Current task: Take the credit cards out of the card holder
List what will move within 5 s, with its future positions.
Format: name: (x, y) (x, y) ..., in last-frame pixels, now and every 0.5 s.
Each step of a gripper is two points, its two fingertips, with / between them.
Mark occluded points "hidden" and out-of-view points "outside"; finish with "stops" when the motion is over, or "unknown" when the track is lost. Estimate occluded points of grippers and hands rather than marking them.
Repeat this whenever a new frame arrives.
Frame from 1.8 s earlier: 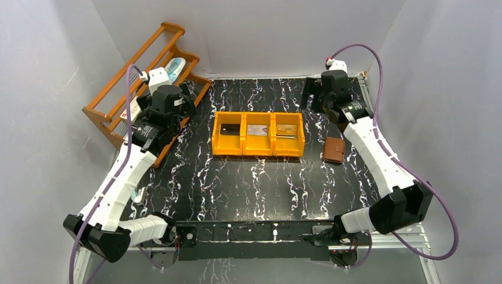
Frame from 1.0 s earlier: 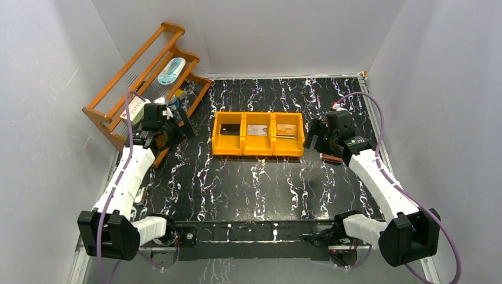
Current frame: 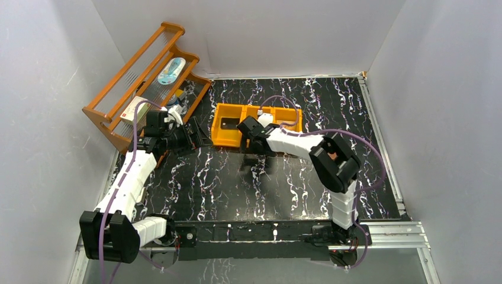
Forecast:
brown leather card holder: hidden hidden (334, 150) (333, 149) (332, 148) (331, 146) (326, 148) (318, 152) (302, 164) (281, 174) (273, 176)
robot's left gripper: (195, 150)/(212, 142) (194, 151)/(211, 143) (194, 152)/(212, 144) (194, 152)/(212, 144) (195, 152)/(212, 144) (195, 153)/(212, 145) (195, 154)/(212, 145) (196, 154)/(213, 145) (196, 154)/(213, 146) (199, 154)/(215, 145) (224, 168)/(241, 163)
robot's right gripper: (248, 149)/(267, 152) (259, 138)/(280, 140) (340, 139)/(356, 153) (333, 148)/(347, 158) (336, 155)/(341, 159) (338, 149)/(338, 150) (330, 146)/(330, 146) (316, 146)/(326, 150) (318, 149)/(327, 154) (295, 176)/(303, 178) (276, 177)/(285, 178)

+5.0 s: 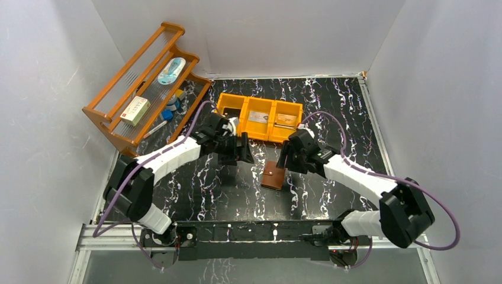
robot's left gripper: (237, 164)/(253, 162) (258, 172)/(273, 173) (262, 169)/(273, 172) (261, 173)/(272, 177) (263, 170)/(272, 173) (264, 170)/(271, 173) (263, 169)/(269, 171) (260, 166)/(266, 167) (255, 166)/(262, 168) (249, 165)/(261, 167) (257, 163)/(272, 167)
robot's right gripper: (277, 166)/(291, 169) (283, 168)/(295, 174) (279, 171)/(288, 177) (280, 172)/(287, 178) (278, 173)/(284, 178) stops

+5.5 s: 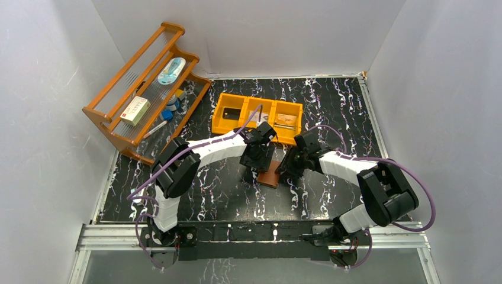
brown leather card holder: (270, 173) (267, 173) (265, 173) (265, 173) (265, 173) (263, 172) (259, 170) (256, 170) (255, 171) (256, 170) (260, 168)
robot's left gripper: (250, 166)/(263, 170) (245, 163)/(258, 167) (246, 158)/(258, 162) (248, 158)/(255, 161) (248, 162)/(253, 164) (251, 164)/(252, 164) (245, 163)/(246, 164) (246, 165)/(247, 165) (244, 166)/(245, 166) (246, 161)/(247, 161) (251, 160)/(252, 160)
robot's right gripper: (277, 171)/(283, 175) (276, 171)/(283, 175) (276, 171)/(283, 175) (276, 171)/(283, 175) (276, 171)/(283, 175) (275, 170)/(283, 175) (274, 156)/(294, 159) (283, 152)/(305, 146) (284, 147)/(304, 141) (268, 153)/(291, 150) (268, 155)/(288, 161)

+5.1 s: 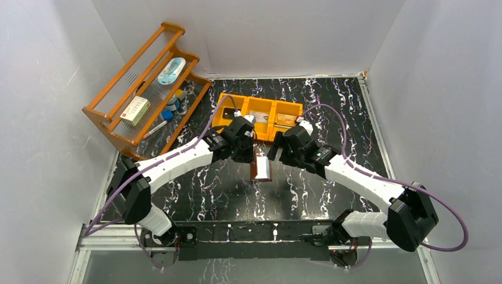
brown leather card holder: (261, 168) (258, 171) (256, 172) (256, 172) (256, 172) (256, 172) (255, 172) (252, 173) (253, 173) stops
robot's left gripper: (252, 159)/(253, 160) (232, 172)/(232, 172) (227, 176)/(228, 176) (227, 176)/(228, 177) (227, 177)/(228, 177) (227, 177)/(228, 177) (228, 177)/(229, 177) (222, 178)/(225, 178) (219, 176)/(237, 174) (223, 175)/(240, 174) (227, 180)/(235, 179)
robot's right gripper: (269, 155)/(288, 160) (261, 161)/(274, 165) (258, 167)/(268, 171) (255, 170)/(263, 173) (256, 165)/(266, 166) (254, 168)/(261, 170) (243, 171)/(249, 173) (241, 177)/(248, 179) (244, 177)/(249, 179) (244, 176)/(249, 178) (246, 166)/(254, 168)

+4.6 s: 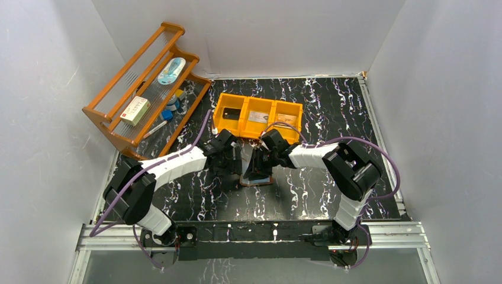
robot's left gripper: (223, 175)/(240, 174) (227, 180)/(235, 179) (223, 171)/(240, 170) (229, 173)/(243, 172) (234, 174)/(240, 174) (235, 177)/(241, 177) (236, 177)/(241, 177) (235, 178)/(241, 177) (236, 178)/(241, 178) (236, 178)/(242, 178) (232, 171)/(247, 170)
robot's right gripper: (244, 176)/(249, 178) (246, 166)/(254, 169) (249, 172)/(255, 173) (248, 172)/(254, 173) (253, 165)/(263, 167) (262, 165)/(271, 168) (262, 166)/(272, 169) (263, 167)/(272, 169) (254, 165)/(262, 167) (246, 171)/(254, 173) (252, 172)/(256, 174)

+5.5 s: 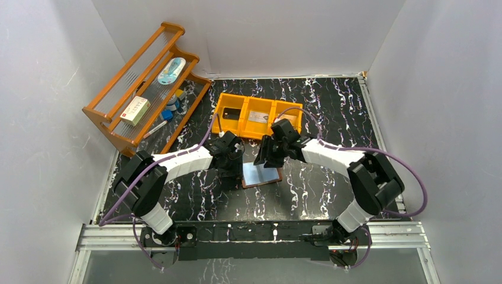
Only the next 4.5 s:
robot's left gripper: (232, 178)/(241, 177) (233, 178)/(241, 177) (234, 178)/(241, 177) (235, 178)/(241, 177) (236, 178)/(240, 178) (237, 177)/(241, 177) (238, 178)/(241, 177) (237, 178)/(242, 178) (233, 167)/(250, 165) (237, 166)/(255, 164)
robot's right gripper: (255, 163)/(265, 166) (265, 163)/(274, 166) (264, 165)/(274, 168) (265, 165)/(276, 167) (268, 162)/(280, 165) (267, 164)/(277, 166) (263, 165)/(272, 168) (261, 164)/(271, 166) (266, 164)/(277, 166) (270, 160)/(282, 162)

